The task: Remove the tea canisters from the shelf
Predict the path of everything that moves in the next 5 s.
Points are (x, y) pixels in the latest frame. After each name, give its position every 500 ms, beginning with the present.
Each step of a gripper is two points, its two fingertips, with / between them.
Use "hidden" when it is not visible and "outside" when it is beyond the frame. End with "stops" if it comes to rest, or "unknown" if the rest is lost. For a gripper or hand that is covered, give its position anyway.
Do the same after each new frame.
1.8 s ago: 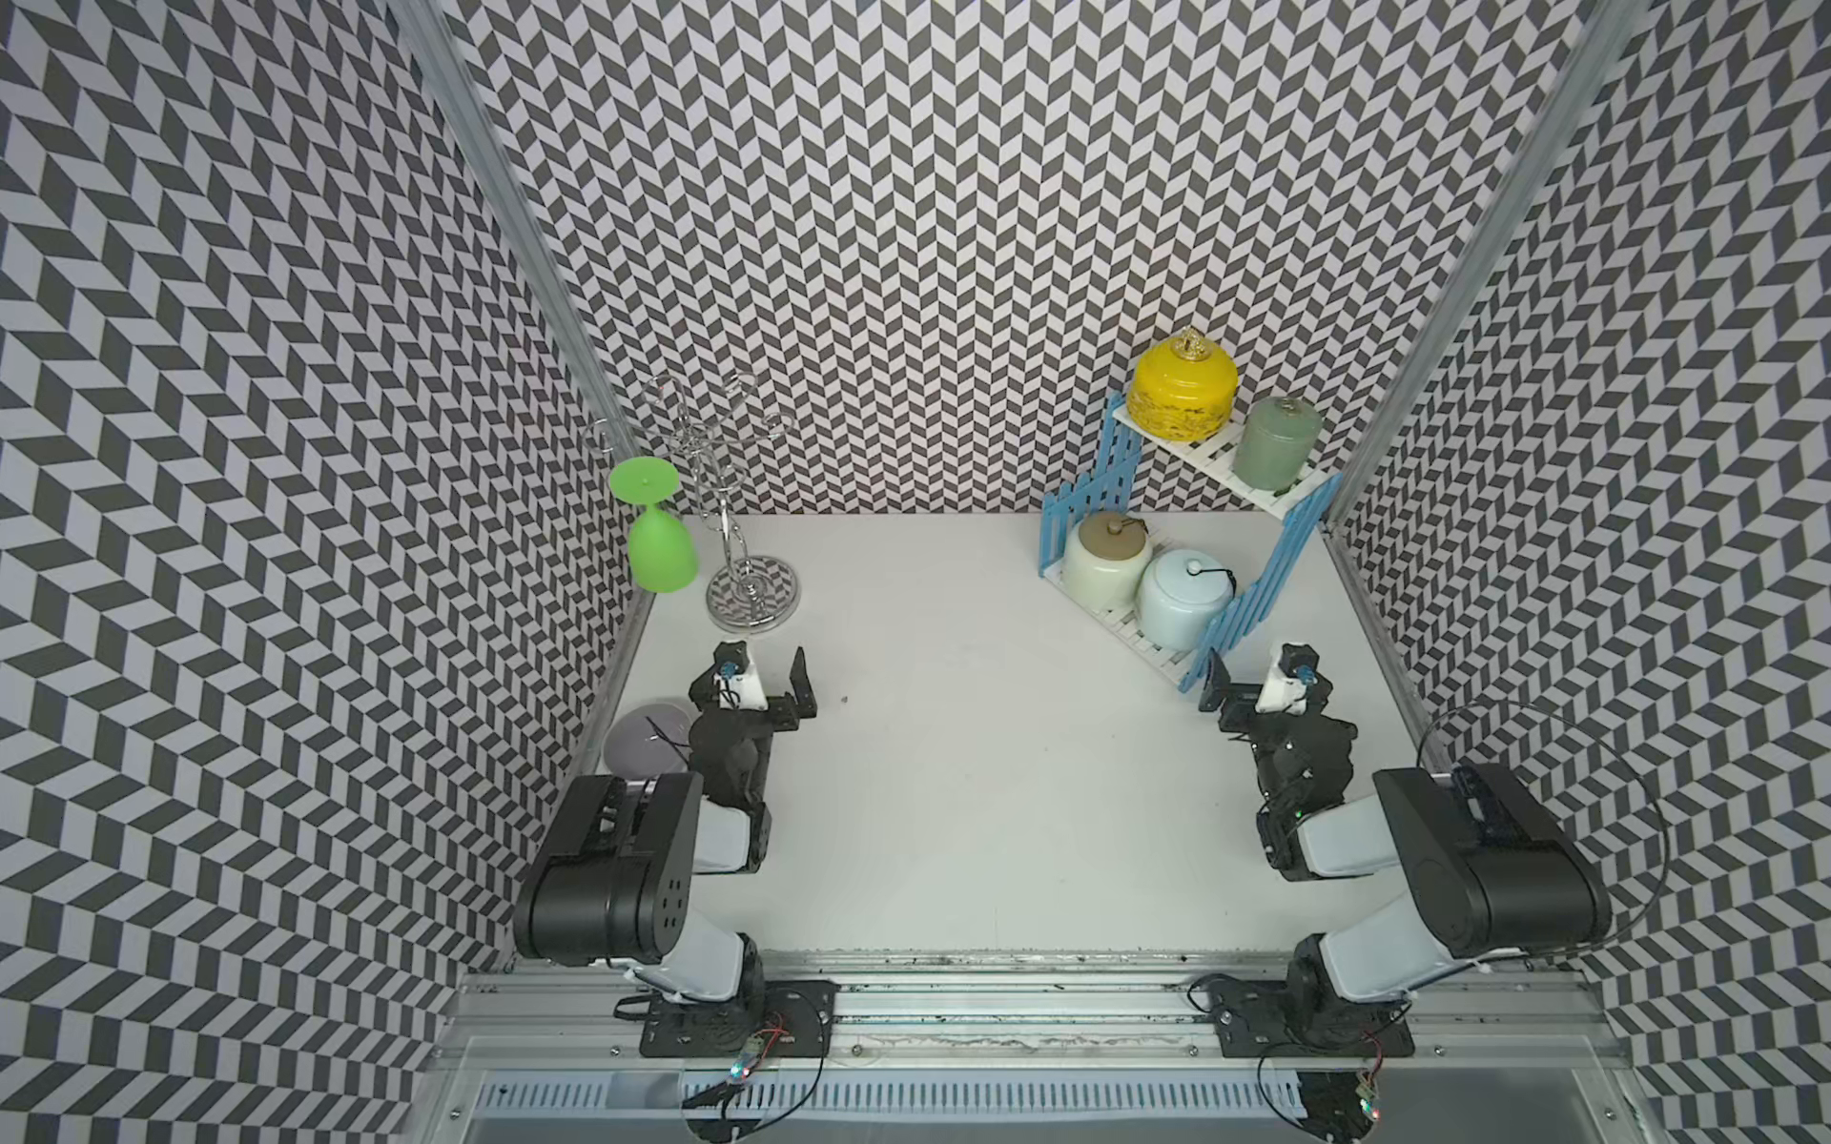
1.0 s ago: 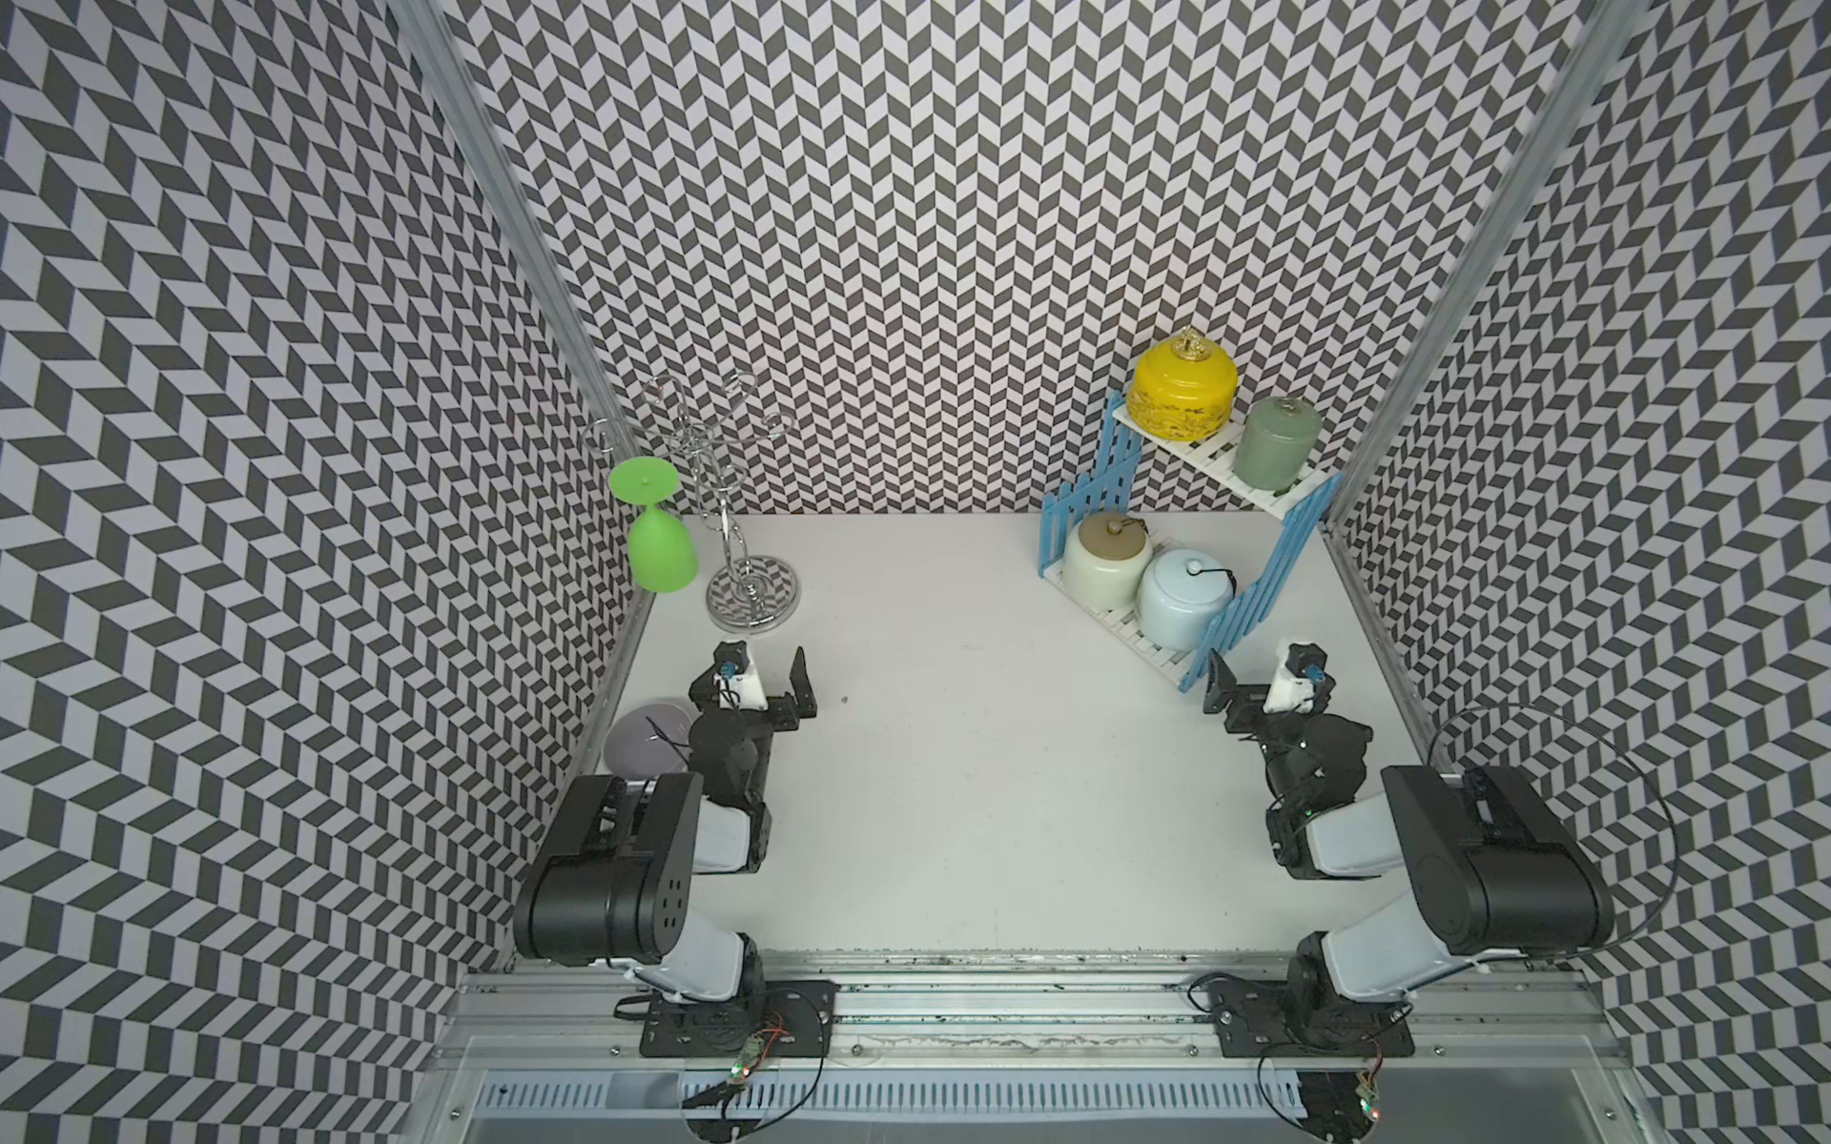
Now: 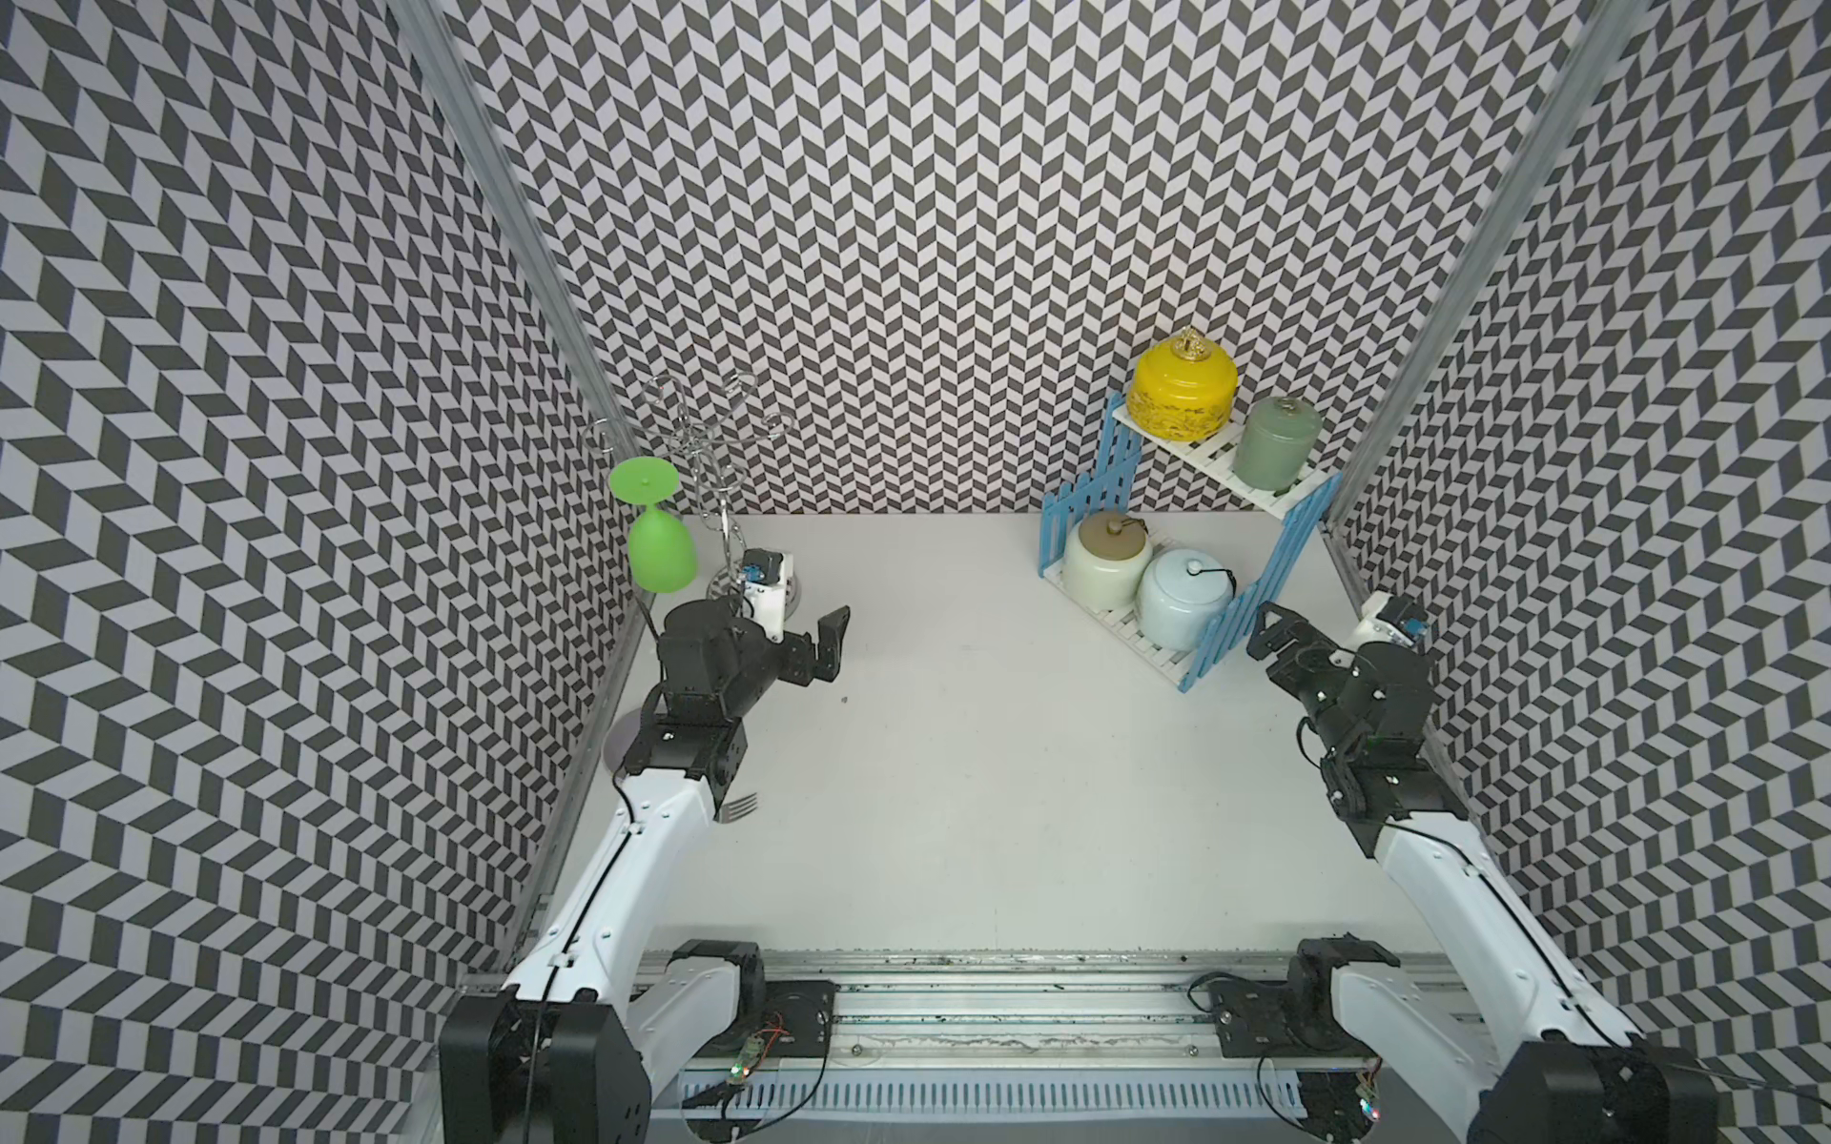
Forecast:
blue and white shelf: (1184, 538) (1184, 538) (1184, 538) (1184, 538) (1184, 538) (1186, 538) (1187, 538) (1173, 549) (1113, 558) (1083, 549) (1053, 540)
yellow tea canister: (1182, 386) (1182, 386) (1182, 386) (1182, 386) (1182, 386) (1180, 387) (1179, 389) (1159, 400) (1087, 415) (1048, 413) (1008, 410)
green tea canister: (1276, 440) (1276, 440) (1276, 440) (1276, 440) (1276, 440) (1276, 440) (1276, 440) (1262, 449) (1196, 455) (1158, 442) (1121, 428)
cream canister with brown lid: (1104, 558) (1104, 558) (1104, 558) (1104, 558) (1104, 558) (1106, 560) (1107, 563) (1093, 578) (1041, 598) (1019, 597) (997, 596)
pale blue tea canister: (1184, 598) (1184, 598) (1184, 598) (1184, 598) (1184, 598) (1187, 598) (1190, 598) (1179, 609) (1133, 621) (1110, 610) (1087, 599)
robot's right gripper: (1265, 605)/(1319, 645) (1211, 598)/(1269, 635) (1189, 618)/(1244, 648) (1192, 613)/(1242, 637) (1204, 610)/(1232, 625) (1215, 613)/(1231, 621) (1219, 614)/(1231, 620) (1206, 627)/(1218, 632) (1166, 638)/(1179, 639) (1135, 627)/(1148, 627) (1124, 602)/(1135, 602)

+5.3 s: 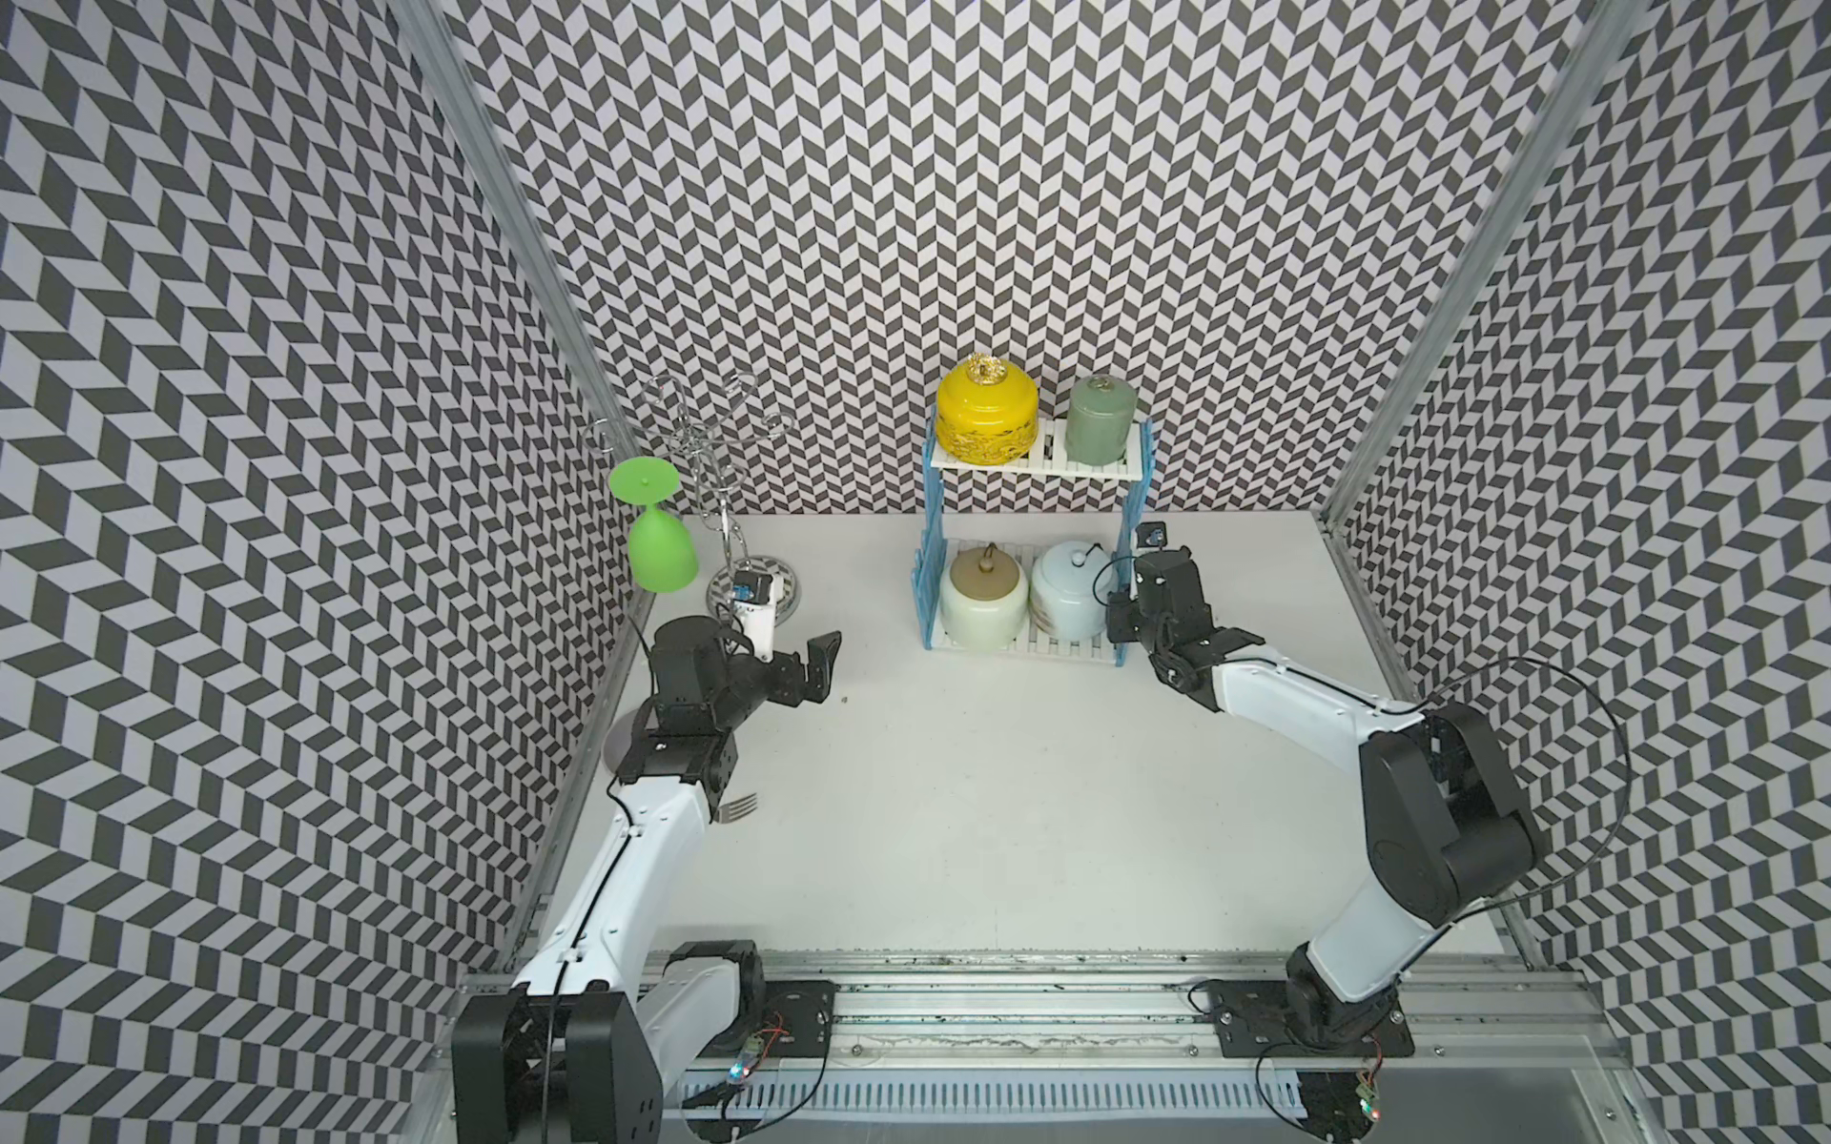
robot's left gripper: (769, 621)/(837, 636) (778, 606)/(844, 625) (800, 582)/(867, 617) (793, 601)/(864, 640) (779, 629)/(850, 659) (790, 632)/(859, 668) stops
robot's right gripper: (1121, 590)/(1132, 589) (1123, 581)/(1133, 580) (1122, 576)/(1133, 575) (1107, 511)/(1179, 503) (1101, 457)/(1174, 447) (1067, 396)/(1140, 387) (1061, 386)/(1135, 377) (1066, 395)/(1137, 386) (1064, 398)/(1121, 390) (1062, 398)/(1120, 390) (1069, 423)/(1129, 415)

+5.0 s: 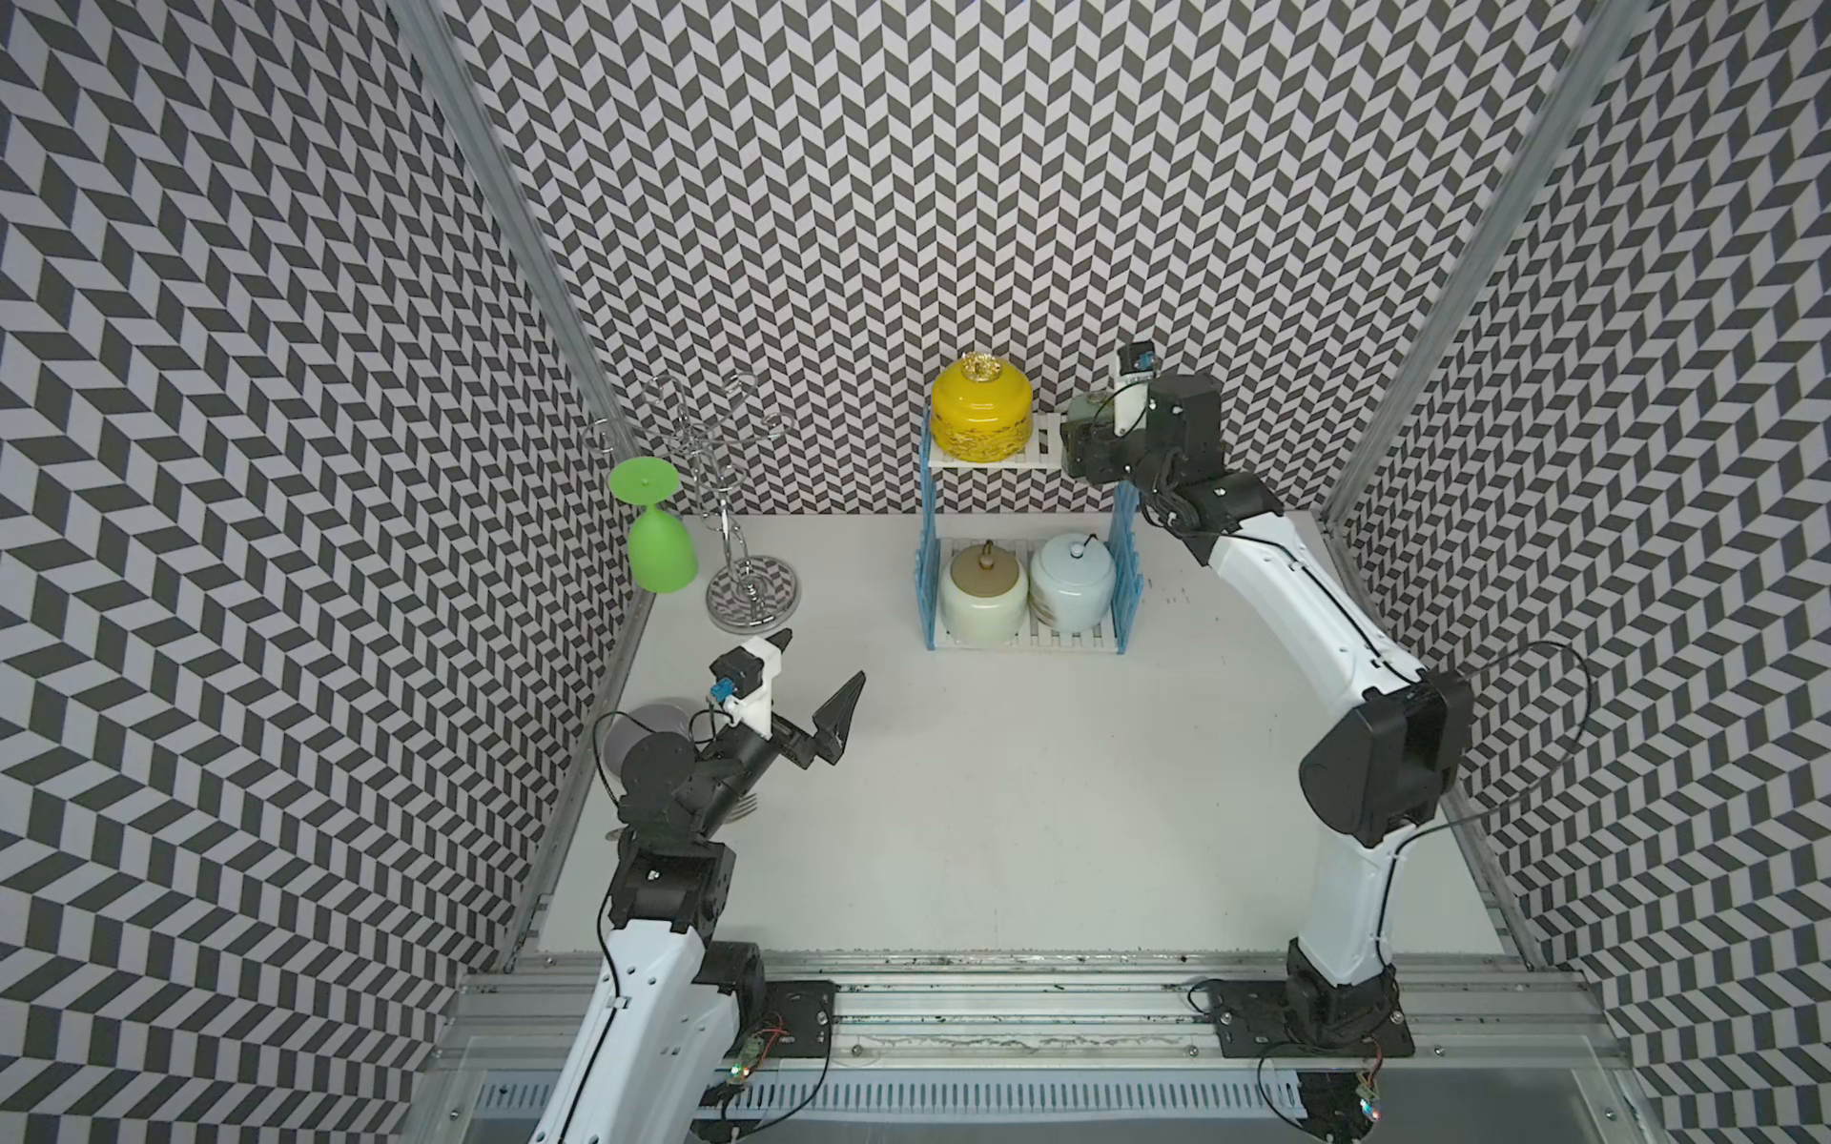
green tea canister: (1096, 435) (1132, 504) (1184, 618) (1207, 690) (1233, 721) (1242, 754) (1241, 772) stops
robot's left gripper: (789, 632)/(860, 673) (793, 634)/(863, 676) (794, 634)/(864, 676) (796, 635)/(865, 678) (797, 635)/(867, 678) (794, 635)/(863, 676) (794, 635)/(863, 675) (799, 635)/(868, 676) (800, 636)/(868, 676) (798, 555)/(871, 596) (837, 422)/(906, 460)
robot's right gripper: (1069, 423)/(1129, 415) (1102, 482)/(1164, 474) (1154, 604)/(1217, 602) (1180, 670)/(1241, 682) (1213, 695)/(1272, 721) (1230, 730)/(1288, 763) (1229, 742)/(1287, 776) (1227, 741)/(1286, 775) (1219, 726)/(1288, 766) (1213, 690)/(1286, 721) (1185, 656)/(1264, 661)

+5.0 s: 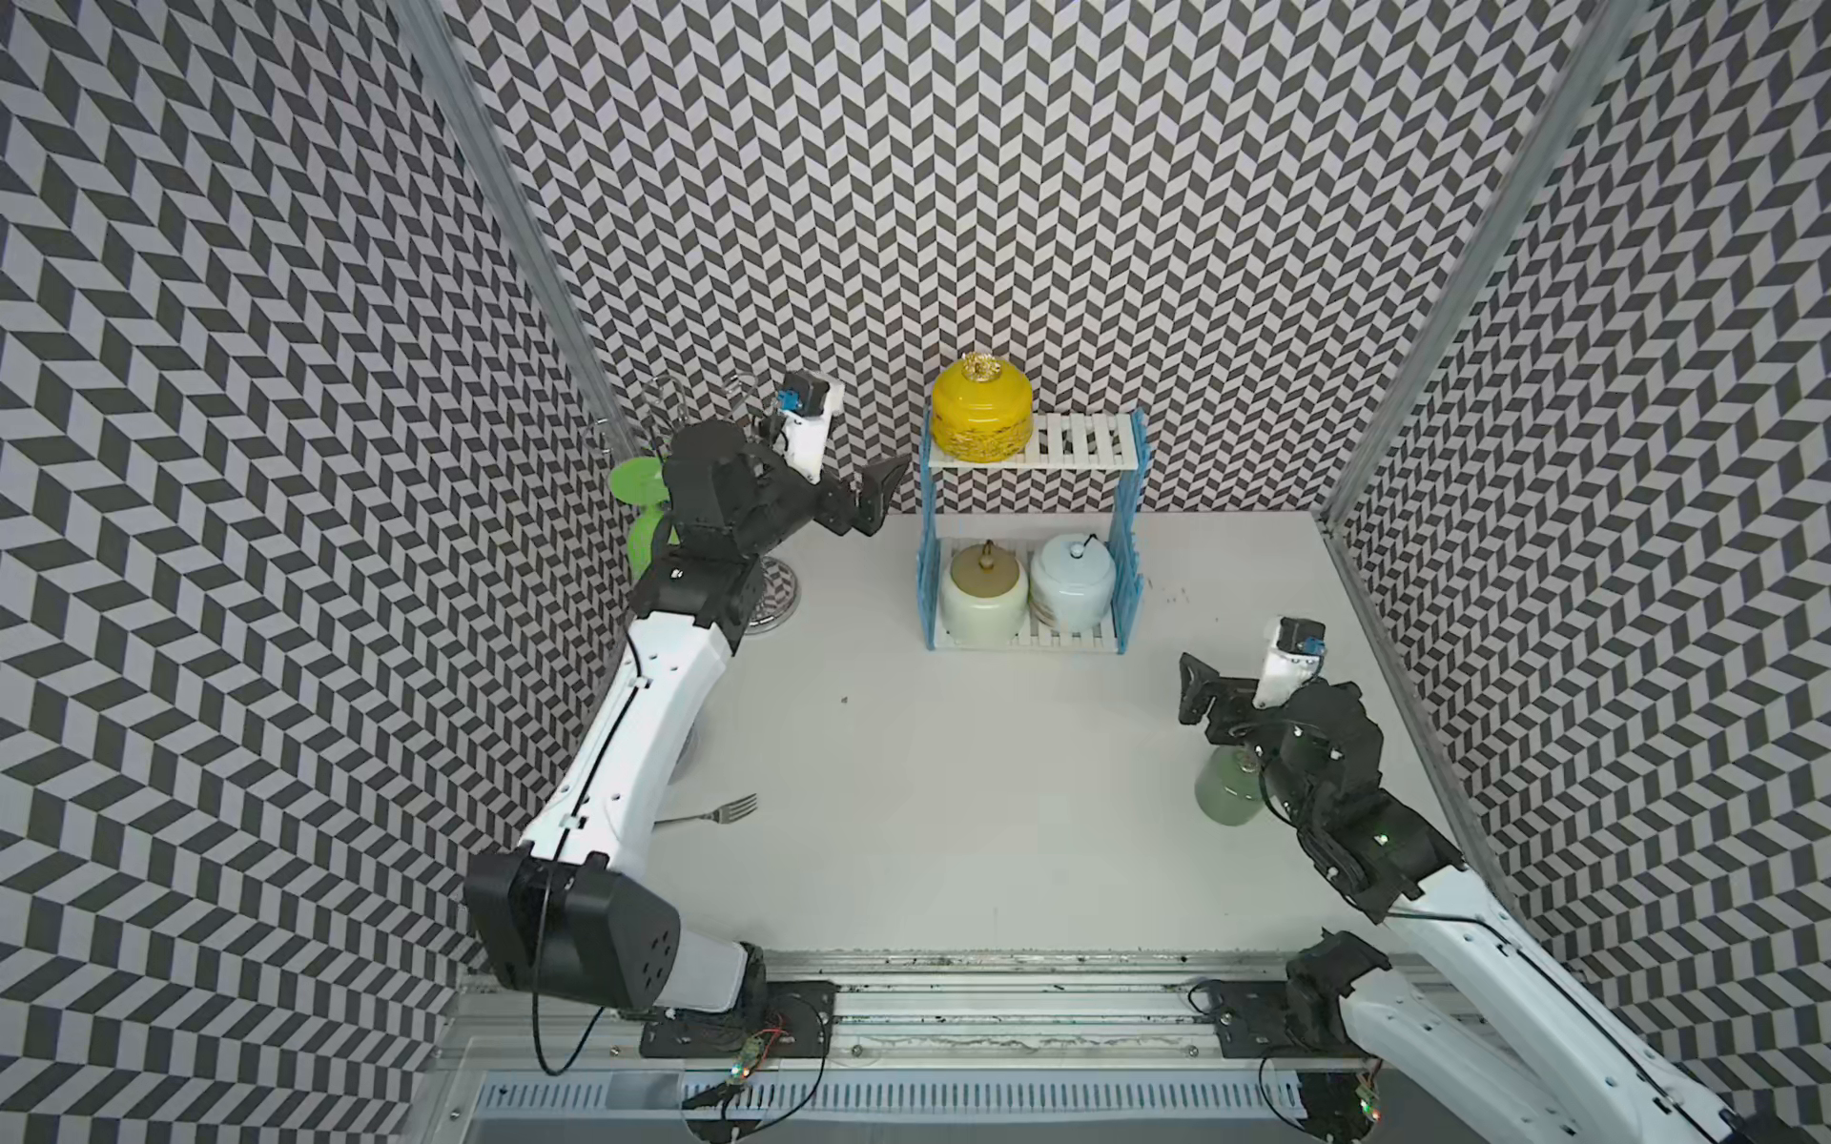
robot's left gripper: (837, 422)/(906, 460) (896, 350)/(956, 388) (942, 353)/(995, 390) (966, 348)/(1016, 388) (988, 349)/(1030, 388) (1002, 350)/(1030, 376) (1001, 351)/(1026, 374) (994, 348)/(1015, 367) stops
robot's right gripper: (1185, 656)/(1264, 661) (1177, 682)/(1255, 669) stops

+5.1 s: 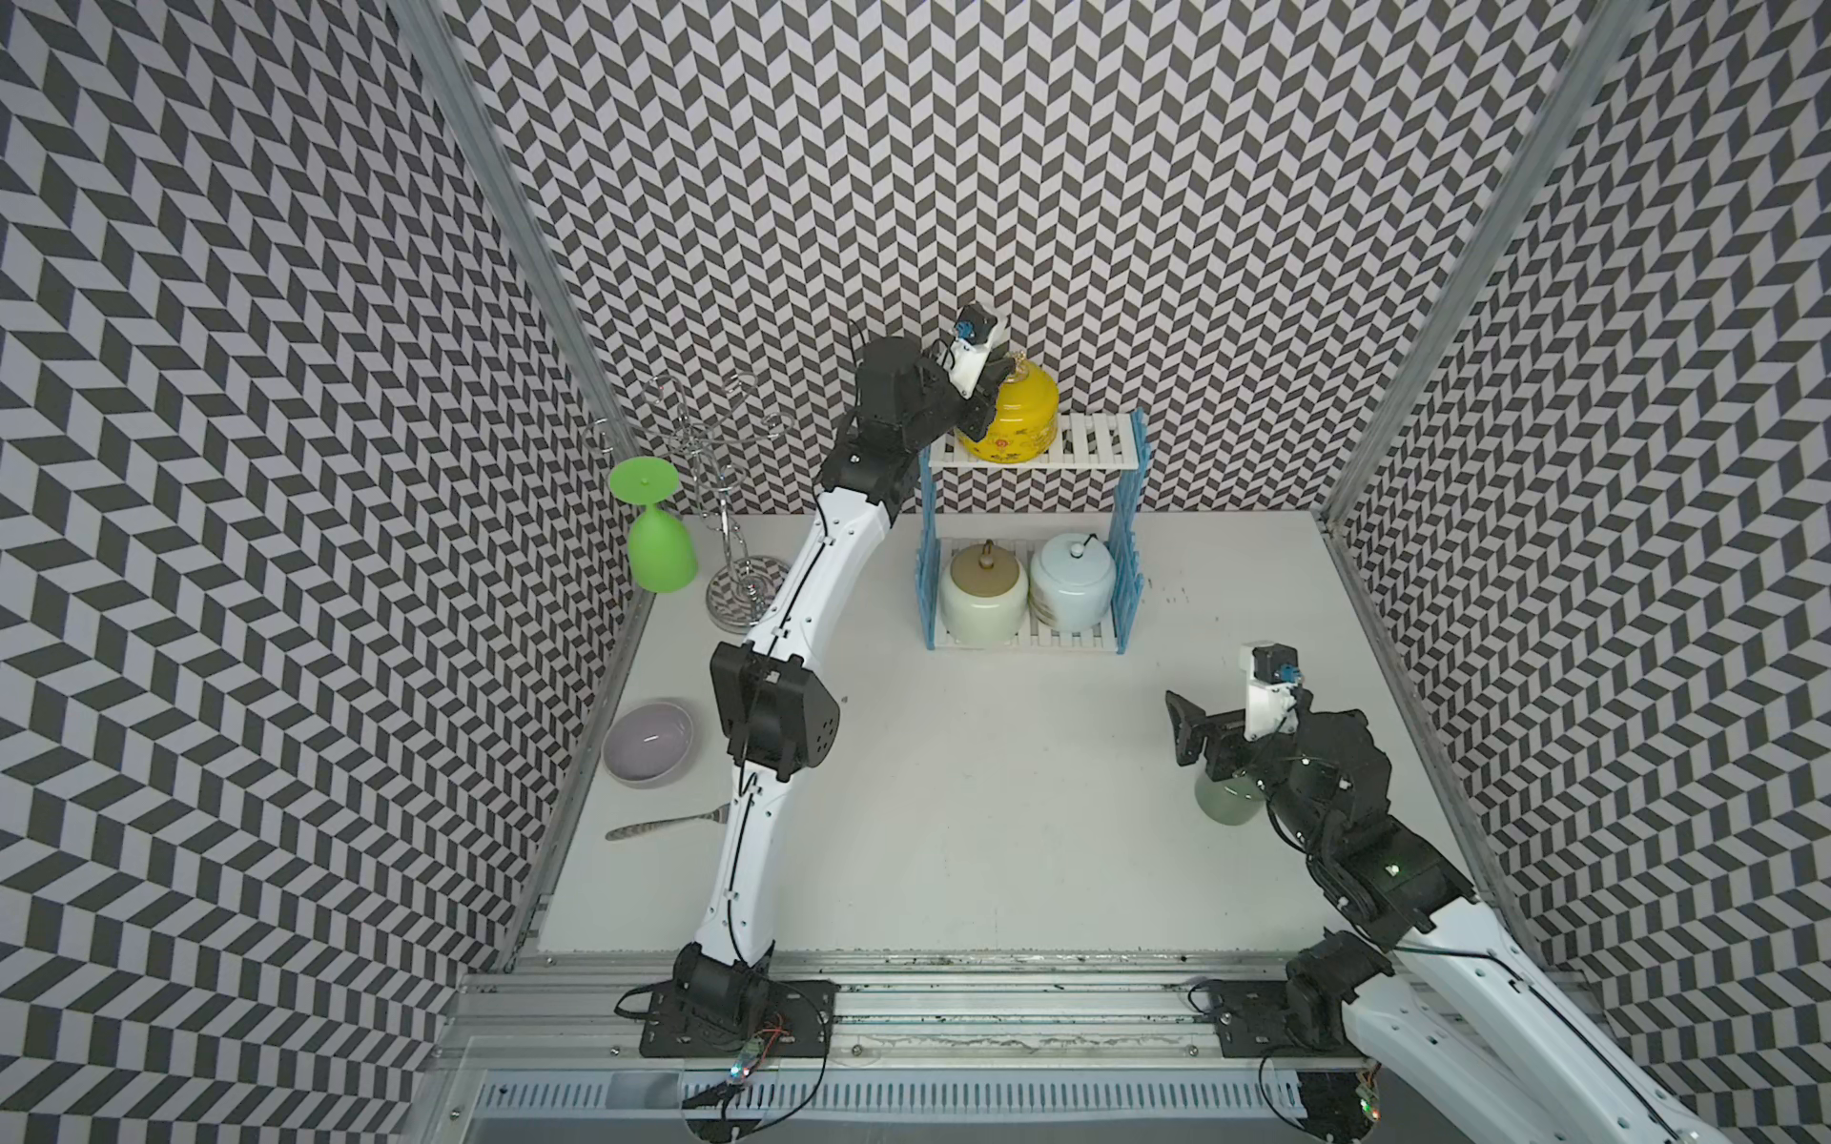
yellow tea canister: (1010, 412) (1011, 412) (1013, 412) (1011, 417) (1011, 420) (1013, 420) (1013, 420) (1010, 409) (1011, 419) (1033, 553) (1068, 689)
robot's left gripper: (1006, 356)/(1013, 362) (1008, 352)/(1015, 357) (1013, 353)/(1018, 357) (1008, 362)/(1016, 368) (1009, 350)/(1032, 364) (1012, 356)/(1026, 364) (1021, 355)/(1028, 360) (1018, 338)/(1025, 344) (1007, 332)/(1015, 338) (1036, 474)/(1042, 481) (1085, 644)/(1088, 653)
robot's right gripper: (1170, 694)/(1246, 679) (1171, 693)/(1248, 678) (1171, 693)/(1248, 678) (1171, 693)/(1248, 678) (1171, 693)/(1248, 678) (1171, 693)/(1248, 678) (1171, 693)/(1248, 678) (1173, 692)/(1250, 677) (1176, 690)/(1254, 676) (1189, 682)/(1271, 671) (1215, 673)/(1302, 668)

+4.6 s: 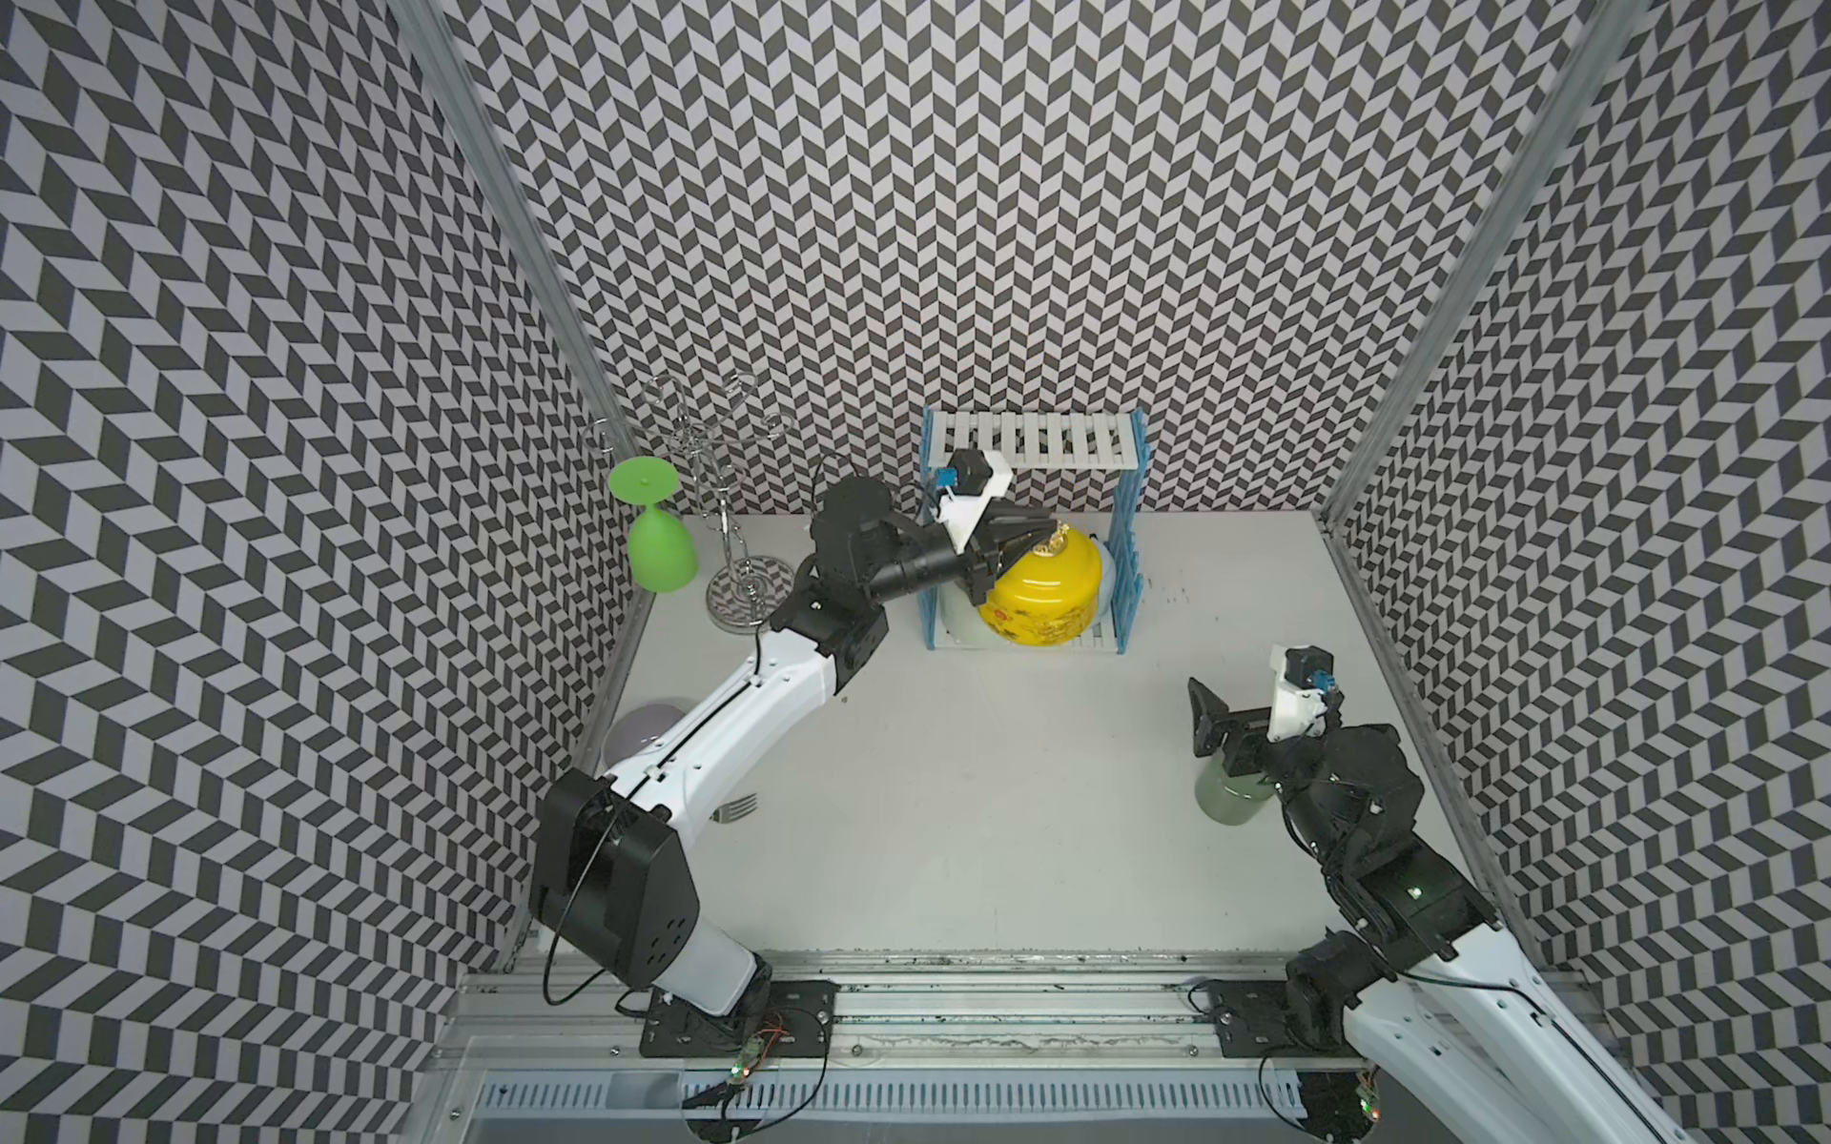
yellow tea canister: (1039, 583) (1076, 715) (1089, 741) (1102, 768) (1109, 784) stops
robot's left gripper: (1048, 511)/(1053, 519) (1089, 660)/(1092, 669) (1109, 722)/(1112, 731) (1132, 750)/(1135, 760) (1137, 753)/(1140, 763) (1142, 725)/(1152, 755) (1121, 694)/(1153, 775) (1089, 683)/(1128, 768) (1028, 663)/(1068, 743) (942, 636)/(984, 711) (818, 611)/(885, 669)
robot's right gripper: (1192, 681)/(1275, 670) (1224, 670)/(1312, 668) (1230, 668)/(1319, 668) (1232, 668)/(1321, 668) (1230, 671)/(1318, 670) (1231, 670)/(1320, 669) (1230, 670)/(1319, 669) (1225, 671)/(1313, 669) (1216, 672)/(1301, 671) (1205, 670)/(1287, 669) (1149, 624)/(1224, 614)

